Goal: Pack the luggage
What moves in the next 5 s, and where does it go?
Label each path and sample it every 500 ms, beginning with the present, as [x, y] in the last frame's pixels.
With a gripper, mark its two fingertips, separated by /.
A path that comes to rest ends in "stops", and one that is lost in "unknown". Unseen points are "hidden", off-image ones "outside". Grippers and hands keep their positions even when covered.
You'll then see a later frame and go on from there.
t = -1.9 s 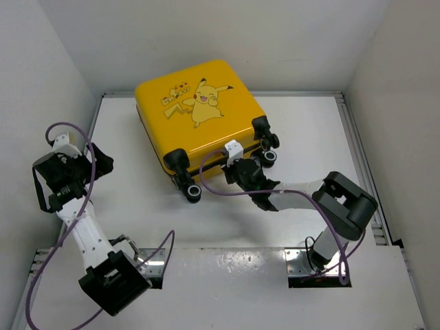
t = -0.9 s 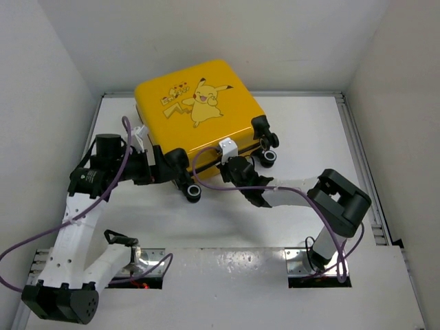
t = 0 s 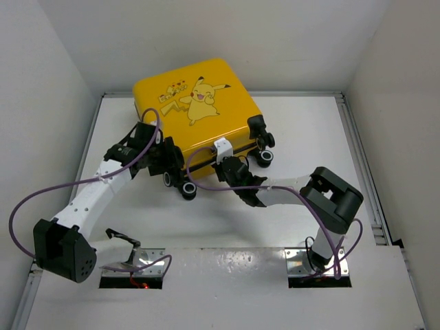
yellow Pikachu suitcase: [199, 122] [197, 122] [193, 121] [189, 119] [185, 117] [182, 112] [179, 108] [176, 107] [175, 107] [175, 106] [169, 106]
robot's left gripper: [168, 169]/[181, 165] [164, 167]/[176, 163] [155, 166]/[167, 161] [149, 165]/[160, 159] [146, 162]/[157, 157] [145, 155]/[157, 151] [140, 150]/[153, 148] [130, 147]/[142, 145] [126, 144]/[138, 144] [118, 139]/[141, 136] [105, 114]/[132, 114]
robot's right gripper: [218, 161]/[218, 161] [223, 161]/[223, 161] [241, 156]/[241, 156] [253, 152]/[253, 152] [254, 147]/[254, 147] [254, 133]/[254, 133] [249, 114]/[249, 114] [238, 99]/[238, 99] [230, 89]/[230, 89] [243, 113]/[254, 113] [224, 127]/[235, 127]

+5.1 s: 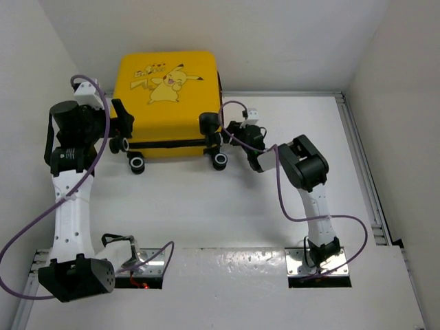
yellow Pikachu suitcase: [168, 107] [152, 109] [151, 109] [152, 109] [178, 116] [205, 128] [199, 123] [193, 118] stops
robot's left gripper: [105, 117]/[131, 116] [104, 134]/[129, 130] [73, 70]/[93, 63] [102, 83]/[111, 75] [134, 87]/[144, 85] [144, 99]/[155, 94] [81, 93]/[104, 91] [118, 128]/[135, 142] [150, 148]/[163, 165] [150, 145]/[166, 160] [148, 145]/[164, 159]
robot's right gripper: [222, 131]/[233, 131] [151, 200]/[160, 188] [226, 141]/[237, 137] [243, 156]/[251, 156] [252, 149]/[260, 151] [250, 162]/[256, 163] [215, 180]/[221, 178] [183, 175]/[193, 167] [246, 157]/[260, 154] [236, 164]/[249, 157] [228, 151]/[237, 147]

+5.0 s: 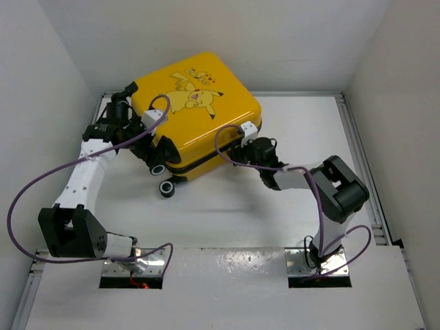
yellow Pikachu suitcase: [192, 117] [192, 116] [191, 115] [190, 115] [190, 115] [190, 115] [188, 114] [185, 110] [184, 108] [183, 106] [172, 104]
robot's left gripper: [148, 145]/[164, 159] [145, 146]/[161, 159] [143, 145]/[159, 158] [136, 144]/[153, 159] [139, 144]/[154, 161] [149, 145]/[162, 165] [149, 149]/[157, 160] [135, 140]/[143, 152] [129, 135]/[135, 147] [131, 135]/[137, 147] [103, 129]/[125, 136]
robot's right gripper: [229, 151]/[236, 147] [231, 148]/[231, 148] [228, 150]/[230, 148] [228, 146]/[228, 146] [227, 146]/[227, 146] [227, 146]/[227, 146] [230, 143]/[230, 143] [248, 132]/[248, 132] [252, 119]/[252, 119] [243, 100]/[243, 100] [231, 98]/[231, 98]

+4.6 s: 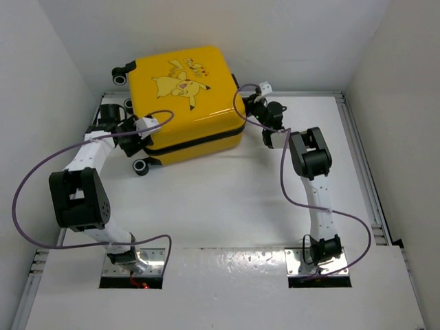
yellow Pikachu suitcase: [183, 106] [171, 104] [158, 102] [144, 102] [131, 102] [130, 102] [128, 103] [124, 104] [125, 112] [127, 125] [131, 140]
robot's left gripper: [130, 134]/[138, 148] [97, 126]/[121, 131] [70, 88]/[101, 92] [119, 111]/[141, 127] [180, 137]/[192, 153] [183, 126]/[198, 138] [166, 118]/[184, 130] [87, 107]/[119, 108] [61, 122]/[96, 119] [53, 129]/[90, 125] [79, 139]/[113, 145]
robot's right gripper: [242, 98]/[242, 98] [229, 99]/[229, 99] [219, 105]/[219, 105] [185, 123]/[185, 123] [194, 104]/[194, 104] [195, 102]/[195, 102] [192, 107]/[192, 107] [180, 118]/[180, 118] [176, 121]/[176, 121] [164, 169]/[164, 169] [169, 183]/[169, 183]

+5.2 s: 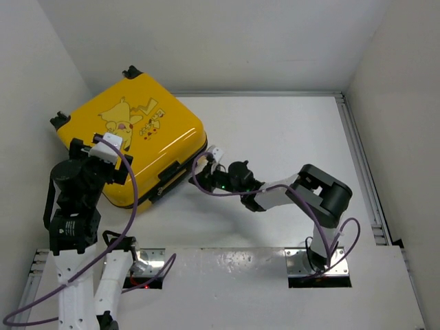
yellow Pikachu suitcase: [131, 141] [131, 141] [131, 141] [131, 141] [131, 140] [130, 140] [130, 140] [132, 139] [130, 136] [127, 134] [126, 132]
robot's left gripper: [91, 146]/[122, 156] [89, 150]/[121, 155] [84, 149]/[117, 152] [82, 148]/[115, 151] [84, 150]/[116, 153] [85, 151]/[117, 154] [98, 154]/[127, 162] [140, 163]/[155, 182] [162, 165]/[171, 186] [173, 173]/[183, 191] [167, 170]/[178, 184]
robot's right gripper: [190, 179]/[190, 179] [169, 203]/[173, 197] [158, 195]/[163, 189] [156, 193]/[164, 187] [156, 190]/[164, 184] [159, 188]/[159, 188] [175, 175]/[175, 175] [191, 162]/[191, 162] [188, 158]/[188, 158] [186, 153]/[186, 153] [185, 153]/[185, 153]

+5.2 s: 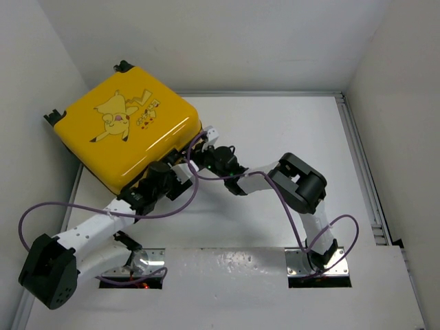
yellow Pikachu suitcase: [126, 132] [126, 129] [127, 123] [127, 124] [122, 124] [120, 124] [119, 124] [118, 124] stops
robot's left gripper: [167, 169]/[179, 183] [169, 168]/[177, 178] [169, 166]/[169, 167] [164, 167]/[165, 169] [150, 172]/[151, 174] [148, 175]/[149, 177] [147, 176]/[147, 178] [145, 176]/[145, 178] stops
robot's right gripper: [186, 153]/[186, 153] [188, 151]/[188, 151] [191, 147]/[191, 147] [193, 148]/[193, 148] [202, 151]/[202, 151] [177, 161]/[181, 157] [168, 154]/[175, 150] [164, 158]/[172, 154] [163, 158]/[168, 155] stops

